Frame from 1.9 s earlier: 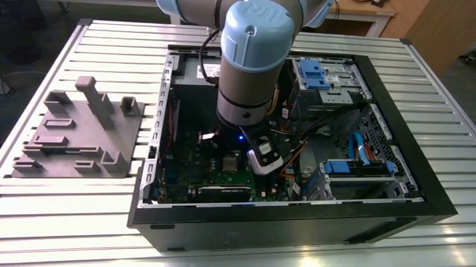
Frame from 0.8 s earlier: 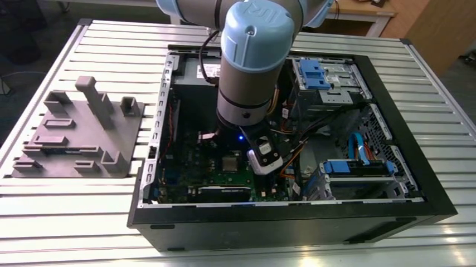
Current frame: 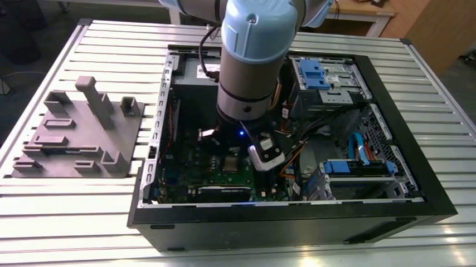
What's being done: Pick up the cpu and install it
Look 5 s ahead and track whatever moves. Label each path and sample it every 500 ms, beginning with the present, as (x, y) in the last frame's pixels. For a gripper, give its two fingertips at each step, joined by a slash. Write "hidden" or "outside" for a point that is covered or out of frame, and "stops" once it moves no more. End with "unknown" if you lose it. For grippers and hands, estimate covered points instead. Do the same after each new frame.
gripper: (243, 164)/(224, 164) (237, 164)/(229, 164) (233, 164)/(233, 164) (233, 164)/(233, 164) (233, 164)/(233, 164) (233, 164)/(233, 164) (234, 162)/(233, 162) (234, 157)/(234, 157) (235, 152)/(234, 152) stops

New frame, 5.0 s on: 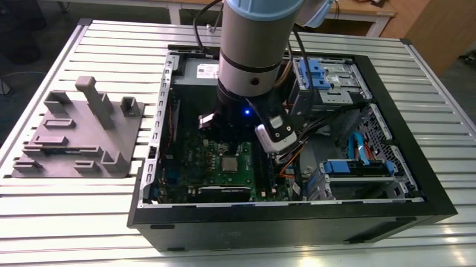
gripper: (235, 153)/(234, 153) (234, 153)/(234, 153) (234, 153)/(234, 153) (234, 153)/(234, 153) (234, 153)/(234, 153) (236, 152)/(236, 152) (238, 147)/(238, 147) (238, 148)/(238, 148) (239, 148)/(238, 148) (241, 143)/(241, 143) (244, 141)/(244, 141)

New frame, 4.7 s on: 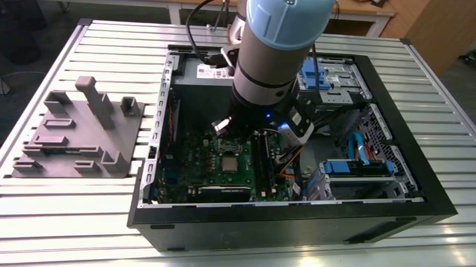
gripper: (243, 142)/(242, 142) (246, 141)/(245, 141) (246, 139)/(246, 139) (245, 141)/(245, 141) (246, 141)/(246, 141) (247, 137)/(247, 137) (248, 133)/(248, 133) stops

